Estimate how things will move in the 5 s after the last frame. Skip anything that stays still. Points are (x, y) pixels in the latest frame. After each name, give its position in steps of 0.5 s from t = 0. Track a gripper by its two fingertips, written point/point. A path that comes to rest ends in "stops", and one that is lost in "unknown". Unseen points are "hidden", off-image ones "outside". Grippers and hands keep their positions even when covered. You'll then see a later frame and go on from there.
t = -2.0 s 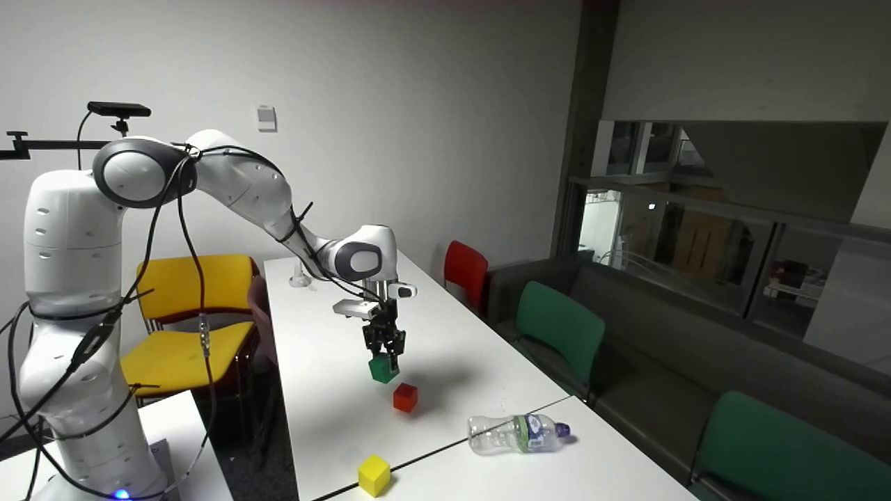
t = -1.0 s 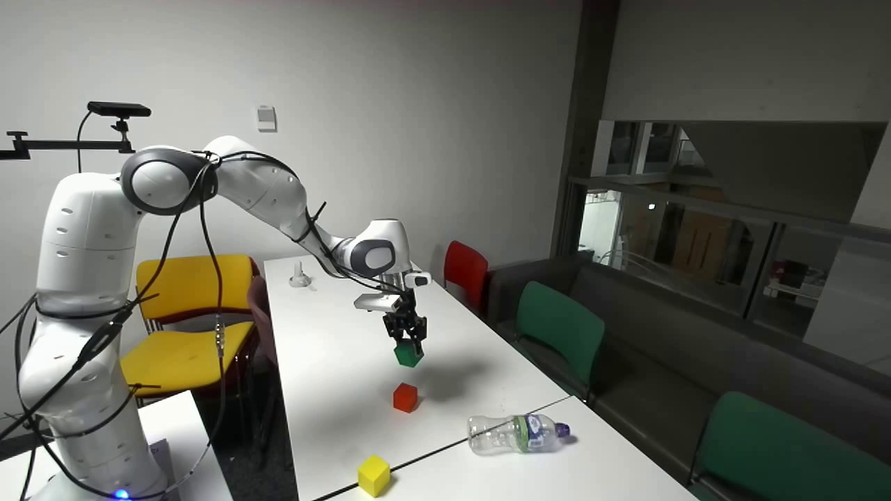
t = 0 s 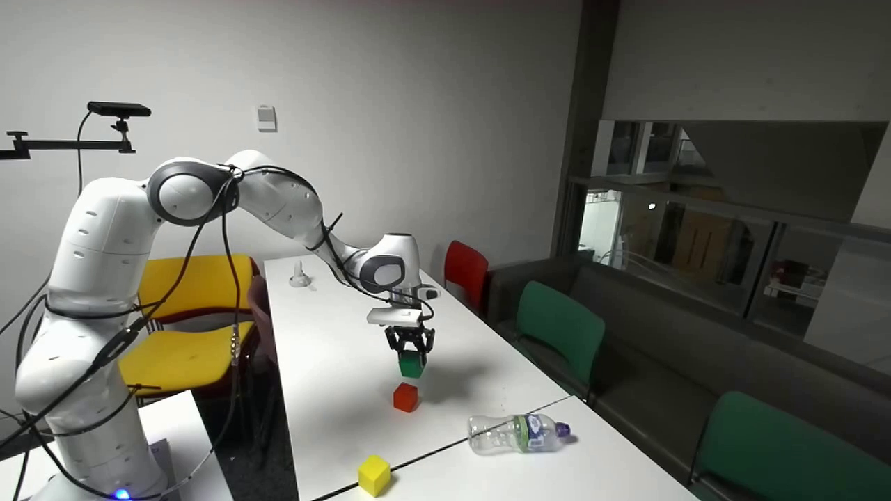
green cube: (411, 363) (410, 368) (408, 370) (407, 374) stops
gripper: (423, 367)/(406, 365) (423, 369)/(406, 368) (421, 371)/(403, 370) (418, 375)/(401, 373) (419, 379)/(402, 377) stops

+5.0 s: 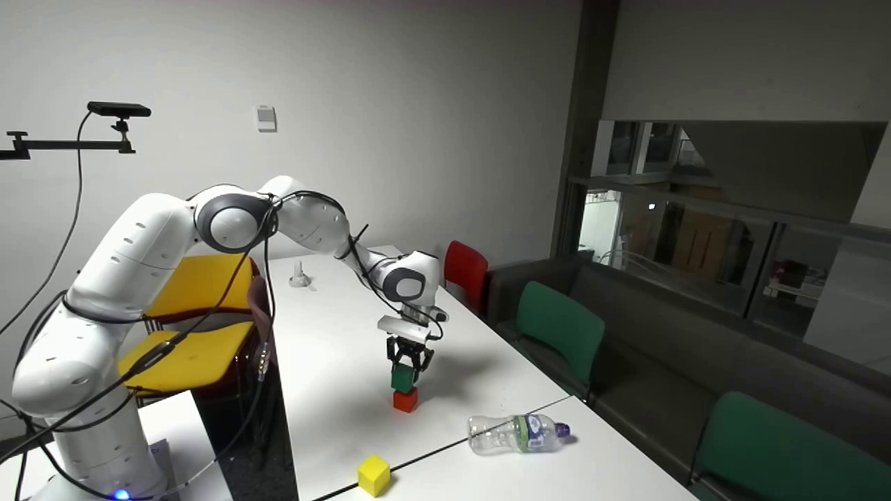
gripper: (413, 383)/(397, 378) (415, 387)/(399, 381) (416, 387)/(400, 380) (416, 387)/(400, 380) (421, 387)/(395, 377) (424, 387)/(396, 377) (433, 387)/(405, 375) (429, 392)/(403, 377) (427, 381)/(401, 368) (422, 368)/(394, 360) (427, 375)/(398, 370)

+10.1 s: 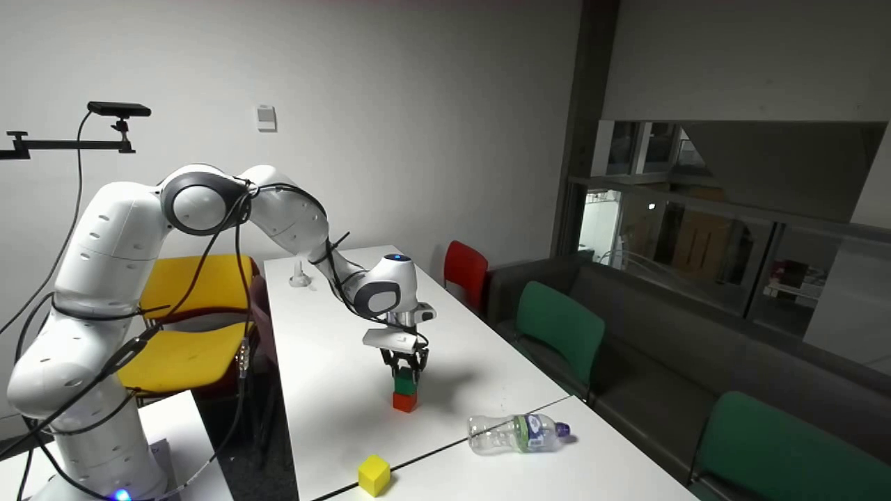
gripper: (416, 382)/(399, 379) (415, 382)/(399, 379) (416, 382)/(399, 379) (417, 381)/(401, 378) (417, 382)/(401, 378) (415, 383)/(399, 378) (414, 383)/(398, 378) (406, 384)/(391, 378) (401, 386)/(386, 380) (396, 395)/(375, 385) (390, 403)/(366, 391)

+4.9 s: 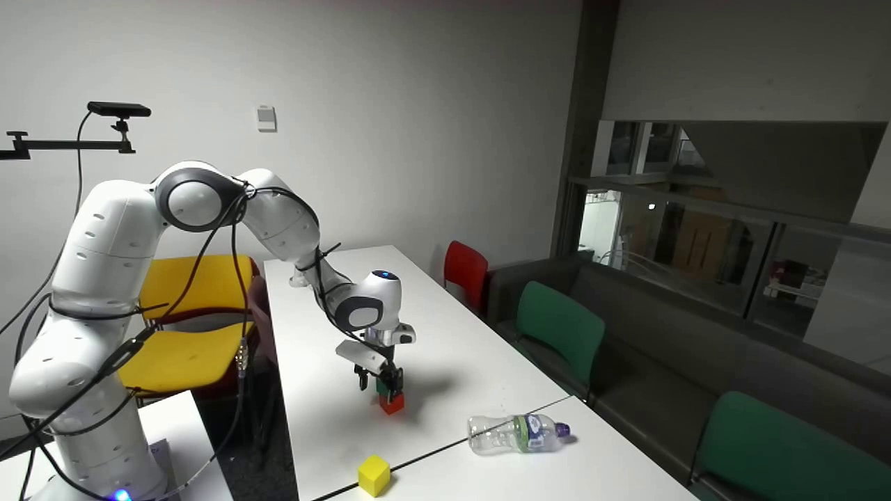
yellow cube: (373, 475) (373, 475) (373, 475) (373, 475) (373, 475) (373, 475) (374, 475) (376, 475) (373, 469) (360, 442) (349, 415)
gripper: (391, 403)/(366, 390) (389, 407)/(365, 394) (372, 425)/(352, 408) (375, 450)/(354, 433) (384, 455)/(357, 446) (393, 465)/(364, 457) (395, 476)/(365, 469) (396, 476)/(377, 472) (392, 475)/(374, 469) (379, 445)/(361, 442) (361, 407)/(342, 406)

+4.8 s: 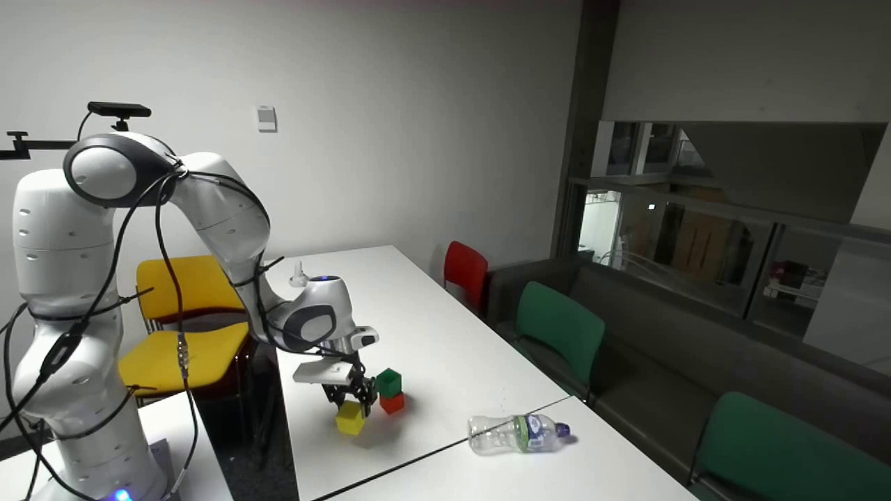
yellow cube: (351, 417) (347, 411) (346, 402) (361, 380) (372, 360) (382, 353) (390, 360) stops
gripper: (367, 417)/(348, 416) (361, 404)/(342, 403) (362, 403)/(343, 402) (378, 379)/(360, 379) (386, 358)/(367, 360) (396, 353)/(377, 355) (404, 359)/(385, 361) (404, 369)/(385, 371) stops

